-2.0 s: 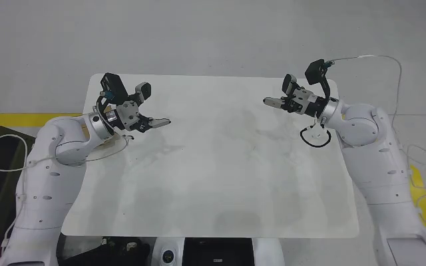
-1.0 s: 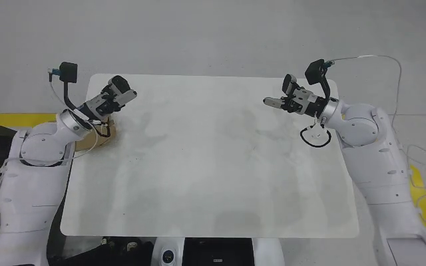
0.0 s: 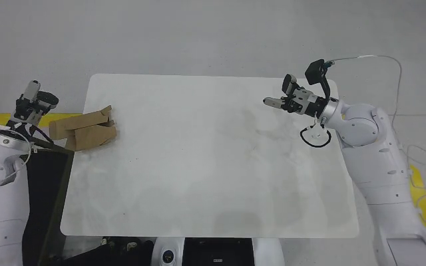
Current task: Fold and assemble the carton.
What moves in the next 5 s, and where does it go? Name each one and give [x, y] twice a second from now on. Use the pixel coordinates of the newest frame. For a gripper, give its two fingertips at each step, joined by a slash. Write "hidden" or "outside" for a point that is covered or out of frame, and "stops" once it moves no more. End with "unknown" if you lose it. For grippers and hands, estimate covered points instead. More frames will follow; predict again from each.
brown cardboard carton: [86, 129] [86, 129] [86, 129] [86, 129] [87, 128] [91, 115] [120, 103] [156, 103] [189, 125] [202, 143] [207, 145]
robot's left gripper: [49, 95]/[33, 83] [31, 113]/[10, 95] [33, 134]/[21, 112] [54, 143]/[44, 120] [58, 135]/[51, 121] [54, 108]/[53, 107] [80, 80]/[80, 80] [130, 73]/[130, 73] [178, 92]/[178, 92] [200, 108]/[200, 108] [207, 108]/[207, 108]

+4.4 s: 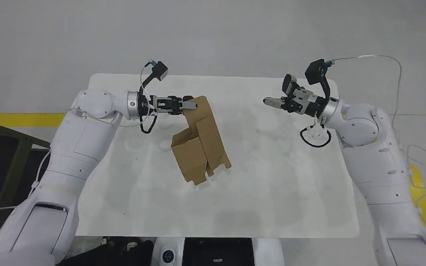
brown cardboard carton: [200, 142] [207, 144] [207, 149] [209, 153] [214, 151] [214, 150] [216, 146] [221, 134] [226, 122] [229, 114] [229, 114]
robot's left gripper: [197, 106]/[197, 106] [207, 108]/[207, 108] [208, 110]/[208, 110] [211, 118]/[211, 118] [214, 112]/[214, 112] [214, 112]/[214, 112] [217, 113]/[217, 112] [202, 102]/[199, 100] [203, 119]/[202, 120] [208, 127]/[209, 129] [212, 126]/[212, 127]
robot's right gripper: [264, 102]/[281, 80] [264, 102]/[281, 80] [259, 110]/[273, 89] [236, 135]/[236, 122] [224, 144]/[222, 134] [215, 144]/[214, 138] [211, 142]/[211, 141] [219, 130]/[218, 129] [231, 109]/[231, 109] [232, 104]/[232, 104] [232, 105]/[232, 105]

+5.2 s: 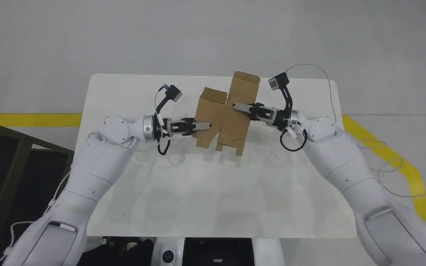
brown cardboard carton: [228, 114] [227, 126] [225, 139] [223, 151] [224, 148] [230, 120] [234, 111] [233, 112] stops
robot's left gripper: [211, 125]/[211, 125] [199, 134]/[199, 133] [204, 152]/[205, 152] [204, 151]/[204, 151] [203, 149]/[204, 147] [198, 123]/[194, 112] [200, 123]/[195, 112] [199, 117]/[191, 107] [199, 111]/[193, 98] [200, 111]/[197, 99] [202, 111]/[202, 104]
robot's right gripper: [234, 104]/[233, 105] [255, 114]/[247, 118] [253, 134]/[246, 137] [242, 143]/[240, 144] [241, 139]/[241, 139] [247, 119]/[246, 119] [247, 112]/[247, 112] [246, 113]/[246, 113] stops

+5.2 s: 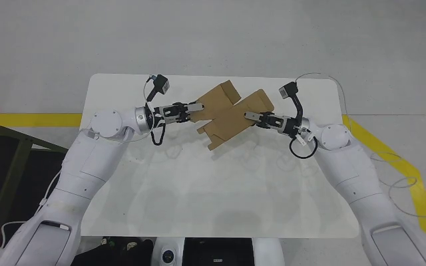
brown cardboard carton: [230, 113] [230, 113] [227, 113] [214, 114] [211, 132] [217, 136] [218, 137] [222, 137] [226, 136] stops
robot's left gripper: [201, 111]/[203, 106] [201, 112]/[202, 109] [203, 112]/[203, 112] [201, 111]/[201, 111] [201, 128]/[201, 128] [207, 132]/[207, 132] [208, 134]/[208, 134] [208, 134]/[208, 134] [207, 134]/[207, 134] [208, 135]/[208, 135] [204, 134]/[207, 131]
robot's right gripper: [244, 114]/[244, 114] [244, 114]/[244, 114] [244, 114]/[244, 114] [261, 114]/[260, 113] [251, 131]/[244, 123] [231, 136]/[230, 131] [233, 131]/[233, 127] [226, 132]/[225, 130] [223, 132]/[222, 131] [219, 134]/[219, 134] [219, 132]/[219, 132]

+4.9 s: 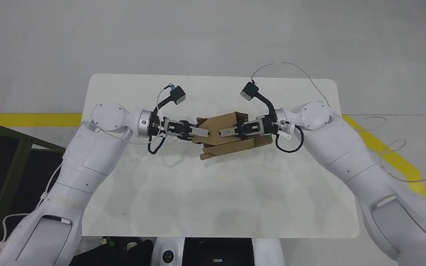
brown cardboard carton: [229, 136] [227, 136] [226, 136] [224, 136] [230, 131] [229, 137] [224, 143] [226, 135] [232, 121] [230, 115] [229, 114]
robot's left gripper: [205, 135]/[208, 133] [204, 134]/[200, 126] [209, 131]/[200, 121] [212, 131]/[206, 121] [208, 128]/[202, 118] [204, 127]/[200, 116] [205, 127]/[201, 116] [204, 127]/[201, 117] [209, 134]/[206, 125] [212, 137]/[210, 129] [215, 139]/[213, 130]
robot's right gripper: [219, 133]/[219, 133] [219, 131]/[219, 131] [213, 134]/[213, 134] [210, 135]/[210, 135] [222, 126]/[222, 126] [220, 137]/[220, 137] [214, 144]/[214, 144] [218, 132]/[218, 132] [224, 118]/[224, 118] [224, 113]/[224, 113] [218, 113]/[218, 113]

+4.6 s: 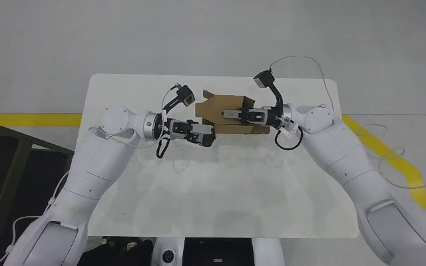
brown cardboard carton: [230, 114] [229, 113] [228, 113] [227, 112] [236, 121] [236, 126] [232, 126] [230, 127] [227, 128] [229, 124] [230, 120]
robot's left gripper: [213, 138]/[211, 129] [215, 139]/[213, 130] [214, 136]/[212, 127] [210, 133]/[207, 124] [188, 124]/[193, 118] [183, 127]/[200, 126] [193, 127]/[210, 128] [196, 125]/[213, 125] [198, 124]/[213, 123] [193, 129]/[209, 128] [198, 132]/[213, 132]
robot's right gripper: [222, 113]/[222, 113] [217, 113]/[217, 113] [213, 115]/[213, 115] [220, 112]/[220, 112] [230, 121]/[230, 121] [229, 126]/[229, 126] [226, 127]/[226, 127] [223, 129]/[223, 129] [220, 132]/[220, 132] [232, 114]/[232, 114] [228, 116]/[228, 116]

